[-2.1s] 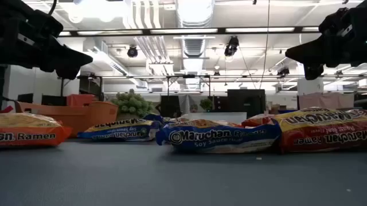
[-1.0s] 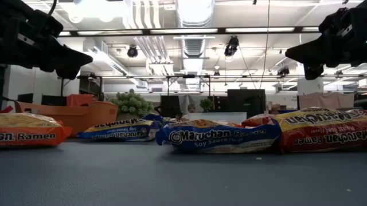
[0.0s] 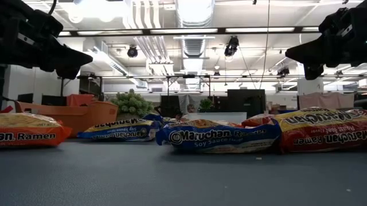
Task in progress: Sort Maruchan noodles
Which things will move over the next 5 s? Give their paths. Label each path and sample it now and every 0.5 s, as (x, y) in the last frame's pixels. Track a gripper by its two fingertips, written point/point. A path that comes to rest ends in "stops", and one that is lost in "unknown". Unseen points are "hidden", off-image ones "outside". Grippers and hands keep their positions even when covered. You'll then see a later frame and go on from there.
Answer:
robot's left gripper: (92, 60)/(92, 60) (96, 40)/(96, 40) (92, 9)/(92, 9) (100, 15)/(100, 15) (119, 14)/(119, 14) (135, 52)/(135, 52) (163, 78)/(163, 78) (177, 104)/(177, 104) (177, 108)/(177, 108) (187, 100)/(187, 100) (193, 91)/(193, 91)
robot's right gripper: (286, 64)/(285, 64) (291, 52)/(290, 54) (293, 47)/(292, 48) (263, 32)/(263, 34) (233, 36)/(233, 37) (241, 76)/(241, 78) (243, 110)/(244, 111) (240, 107)/(243, 109) (237, 105)/(238, 105) (237, 106)/(238, 107) (234, 103)/(246, 108)

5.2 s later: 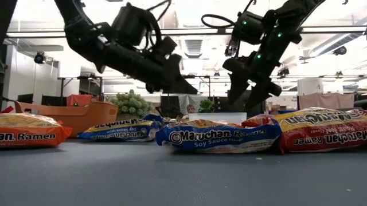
blue soy sauce ramen packet: (174, 125) (174, 125) (179, 124) (192, 122) (199, 119) (202, 103) (194, 77) (189, 62) (207, 71) (225, 80) (235, 91)
robot's left gripper: (195, 92)/(195, 92) (209, 118)/(209, 118) (201, 128)/(201, 128) (200, 129)/(200, 129) (202, 128)/(202, 128) (188, 77)/(188, 77) (154, 18)/(154, 18) (139, 15)/(139, 15) (135, 23)/(135, 23) stops
robot's right gripper: (229, 105)/(243, 110) (234, 115)/(248, 120) (226, 122)/(241, 130) (203, 112)/(213, 127) (204, 113)/(208, 119) (202, 92)/(203, 95) (196, 66)/(198, 69) (185, 50)/(187, 53) (198, 64)/(200, 65) (208, 71)/(211, 73) (230, 89)/(233, 90)

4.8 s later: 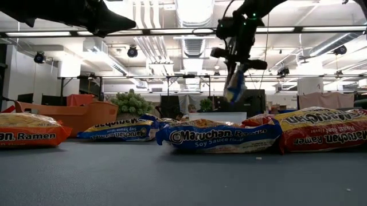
blue soy sauce ramen packet: (235, 86) (236, 99) (236, 105) (236, 107) (236, 111) (235, 112) stops
robot's left gripper: (135, 25)/(135, 25) (135, 26)/(135, 26) (135, 25)/(135, 25) (135, 25)/(135, 25) (135, 25)/(135, 25) (135, 25)/(135, 25) (135, 25)/(135, 25) (135, 25)/(135, 25) (135, 25)/(135, 25) (135, 25)/(135, 25) (139, 44)/(139, 44)
robot's right gripper: (229, 84)/(232, 85) (230, 97)/(233, 97) (230, 100)/(233, 100) (232, 100)/(234, 101) (231, 100)/(235, 101) (230, 93)/(234, 94) (232, 92)/(233, 92) (234, 101)/(235, 101) (236, 89)/(237, 89) (221, 71)/(222, 71) (226, 52)/(226, 53)

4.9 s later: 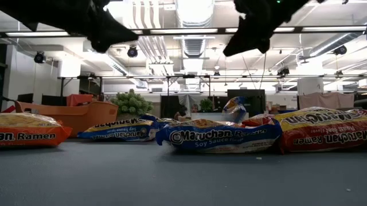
orange chicken ramen packet: (28, 130) (28, 130) (28, 130) (28, 130) (28, 130) (28, 130) (28, 130) (28, 130) (28, 130) (34, 131) (49, 133)
robot's left gripper: (138, 39)/(138, 39) (120, 63)/(120, 63) (65, 68)/(65, 68) (69, 102)/(56, 97) (75, 121)/(62, 124) (67, 132)/(57, 136) (67, 135)/(66, 135) (122, 110)/(122, 110) (138, 92)/(138, 92) (60, 100)/(56, 100) (61, 123)/(58, 124)
robot's right gripper: (224, 54)/(224, 55) (235, 43)/(236, 43) (240, 46)/(240, 47) (240, 43)/(240, 44) stops

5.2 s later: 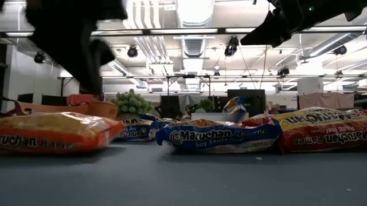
orange chicken ramen packet: (56, 133) (57, 134) (58, 134) (58, 134) (58, 134) (60, 135) (67, 111) (75, 81) (82, 51) (84, 59) (85, 77)
robot's left gripper: (102, 92)/(99, 91) (82, 80)/(78, 77) (90, 85)/(83, 84) (85, 92)/(80, 84) (74, 115)/(67, 110) (74, 135)/(64, 130) (67, 127)/(66, 126) (78, 89)/(78, 89) (93, 35)/(93, 35) (90, 35)/(90, 35) (77, 67)/(77, 67)

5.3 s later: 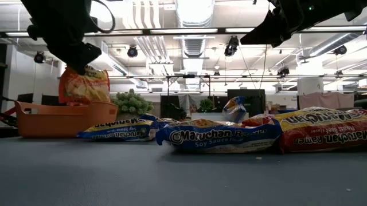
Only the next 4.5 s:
orange chicken ramen packet: (85, 88) (78, 99) (72, 111) (71, 113) (71, 113) (71, 113) (71, 113) (71, 113) (71, 113) (69, 118)
robot's left gripper: (82, 72)/(82, 72) (84, 83)/(86, 85) (86, 90)/(91, 94) (86, 92)/(91, 96) (100, 62)/(104, 62) (123, 57)/(121, 59) (126, 62)/(123, 67) (146, 92)/(145, 99) (145, 111)/(145, 117) (148, 116)/(148, 121)
robot's right gripper: (240, 42)/(240, 42) (240, 42)/(240, 42) (240, 42)/(240, 42) (240, 42)/(240, 42) (240, 42)/(240, 42) (237, 51)/(238, 52) (222, 65)/(223, 66) (221, 65)/(222, 66) (212, 69)/(212, 70) (190, 85)/(190, 85)

